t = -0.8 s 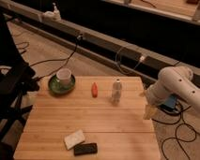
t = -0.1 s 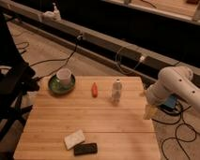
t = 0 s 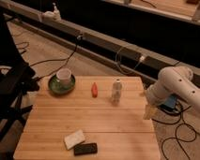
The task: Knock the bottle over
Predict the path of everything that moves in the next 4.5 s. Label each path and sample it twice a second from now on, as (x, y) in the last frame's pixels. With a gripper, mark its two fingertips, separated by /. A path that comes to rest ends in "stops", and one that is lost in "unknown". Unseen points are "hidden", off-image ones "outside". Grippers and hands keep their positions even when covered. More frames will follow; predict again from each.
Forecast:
robot's right gripper: (145, 118)/(141, 97) (145, 118)/(141, 97) (144, 115)/(142, 101) (143, 108)/(143, 106) (141, 94)/(141, 93) (138, 87)/(138, 86) (138, 85)/(138, 84) (133, 84)/(133, 83) (126, 84)/(127, 83) (119, 89)/(119, 87)

